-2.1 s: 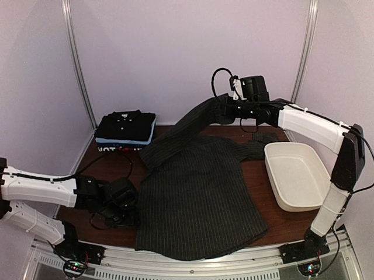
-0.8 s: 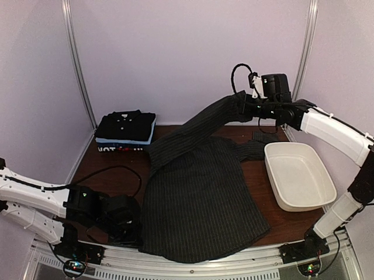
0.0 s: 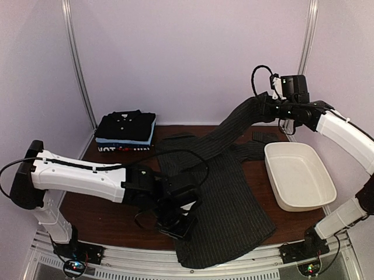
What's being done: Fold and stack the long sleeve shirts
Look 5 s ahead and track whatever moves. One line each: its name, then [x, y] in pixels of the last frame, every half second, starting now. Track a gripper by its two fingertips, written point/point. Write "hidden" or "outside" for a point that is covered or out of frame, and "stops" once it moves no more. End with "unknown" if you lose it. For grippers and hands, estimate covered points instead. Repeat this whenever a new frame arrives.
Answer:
dark pinstriped long sleeve shirt: [216, 185] [217, 187] [219, 188] [216, 191] [215, 193] [210, 189] [206, 188] stops
left gripper: [191, 240]/[192, 236] [207, 241]/[208, 238] [211, 246]/[214, 242] [189, 192]/[193, 189] [176, 168]/[178, 164] [175, 157]/[176, 154] [174, 152]/[176, 149] [181, 151]/[184, 148] [192, 147]/[195, 144] [191, 146]/[193, 143] [172, 139]/[174, 135]
right gripper: [258, 108]/[258, 106] [258, 111]/[258, 108] [265, 119]/[265, 116] [263, 129]/[263, 126] [257, 137]/[257, 134] [260, 140]/[260, 138] [252, 150]/[252, 147] [241, 142]/[241, 139] [237, 141]/[237, 138] [225, 153]/[225, 150] [191, 206]/[189, 203]

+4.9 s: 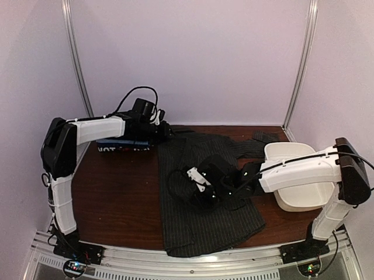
dark pinstriped long sleeve shirt: [205, 189] [205, 189] [205, 189] [205, 189] [205, 189] [203, 188] [201, 185] [187, 180] stops
left gripper: [174, 137]/[175, 134] [160, 152]/[162, 148] [159, 157]/[161, 154] [158, 162]/[160, 159] [157, 185]/[160, 182] [160, 194]/[163, 191] [158, 191]/[160, 188] [145, 174]/[147, 171] [160, 166]/[163, 162] [193, 197]/[197, 194] [190, 204]/[194, 202]
right gripper: [192, 204]/[191, 201] [182, 218]/[180, 215] [178, 223]/[176, 220] [178, 226]/[174, 219] [193, 197]/[190, 192] [207, 188]/[204, 183] [213, 183]/[210, 178] [230, 164]/[228, 159] [241, 147]/[239, 142] [241, 134]/[239, 129] [249, 132]/[247, 127]

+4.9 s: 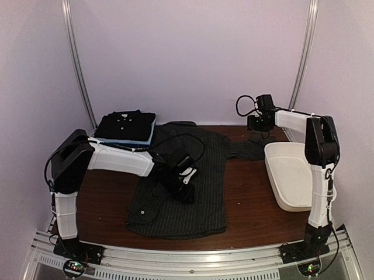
dark pinstriped long sleeve shirt: [187, 180] [186, 181] [185, 181] [185, 181] [185, 181] [185, 180] [182, 182] [181, 183] stops
left gripper: [190, 204]/[194, 202] [189, 205]/[193, 203] [187, 207]/[191, 204] [187, 206]/[191, 203] [187, 194]/[191, 191] [180, 169]/[183, 165] [175, 151]/[178, 146] [176, 144]/[178, 141] [172, 142]/[173, 140] [165, 141]/[167, 139] [154, 130]/[156, 127]
right gripper: [249, 130]/[247, 125] [249, 136]/[247, 132] [249, 140]/[247, 136] [251, 135]/[249, 133] [248, 117]/[246, 115] [226, 110]/[224, 107] [195, 135]/[194, 132] [180, 152]/[178, 149] [187, 151]/[185, 147] [201, 145]/[199, 139] [219, 146]/[218, 141]

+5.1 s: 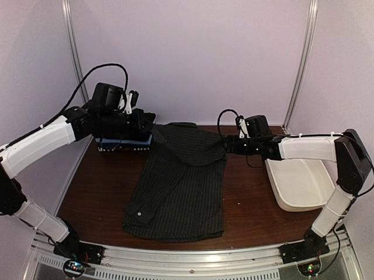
dark pinstriped long sleeve shirt: [178, 183] [175, 181] [174, 180] [170, 177] [167, 176] [166, 176] [165, 176] [168, 176] [181, 178] [188, 178] [188, 178]
left gripper: [153, 127]/[154, 125] [132, 118]/[134, 116] [120, 113]/[121, 111] [110, 108]/[110, 106] [104, 108]/[105, 106] [105, 105]/[107, 102] [110, 103]/[111, 101] [114, 104]/[116, 102] [128, 106]/[129, 104] [135, 92]/[136, 89] [138, 91]/[138, 88]
right gripper: [222, 147]/[221, 142] [217, 143]/[215, 138] [208, 133]/[207, 130] [202, 131]/[201, 128] [203, 128]/[203, 125] [207, 139]/[205, 135] [188, 170]/[185, 166] [185, 201]/[183, 197] [206, 204]/[204, 200] [217, 202]/[214, 199] [215, 223]/[212, 220]

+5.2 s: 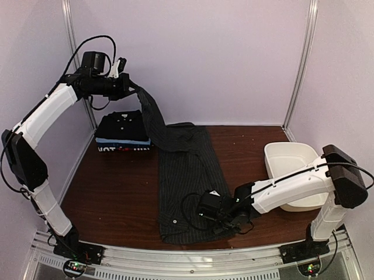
dark pinstriped long sleeve shirt: [188, 178] [188, 178] [187, 176] [187, 176] [187, 175] [186, 175] [184, 174] [183, 175] [184, 177] [186, 181] [189, 187]
left gripper: [139, 90]/[140, 88] [139, 90]/[140, 88] [140, 82]/[141, 80] [141, 84]/[141, 81] [141, 80]/[141, 78] [140, 76]/[140, 74] [139, 72]/[139, 70] [137, 78]/[137, 75] [138, 89]/[138, 87] [158, 113]/[159, 111] [190, 153]/[192, 151]
right gripper: [214, 232]/[212, 229] [215, 233]/[213, 230] [214, 228]/[212, 225] [213, 232]/[211, 229] [214, 232]/[212, 229] [212, 232]/[210, 229] [210, 232]/[208, 229] [208, 234]/[206, 231] [215, 232]/[212, 227] [225, 218]/[222, 213] [228, 187]/[226, 182]

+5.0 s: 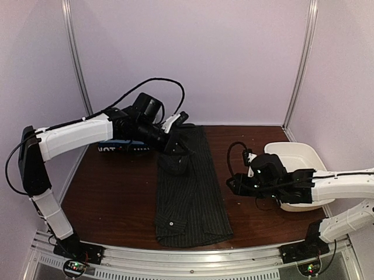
left gripper: [191, 154]/[192, 152] [206, 183]/[208, 180] [210, 194]/[212, 192] [212, 204]/[215, 202] [200, 184]/[202, 181] [185, 161]/[189, 157] [185, 146]/[188, 142] [180, 141]/[183, 138] [175, 127]/[178, 125] [177, 156]/[180, 153] [176, 155]/[179, 152]
right gripper: [228, 187]/[226, 181] [232, 179]/[229, 173] [232, 178]/[230, 173] [232, 178]/[230, 173] [224, 183]/[222, 178] [216, 188]/[213, 184] [204, 184]/[201, 180] [204, 175]/[202, 171] [191, 150]/[189, 145] [188, 152]/[186, 148] [194, 146]/[192, 143]

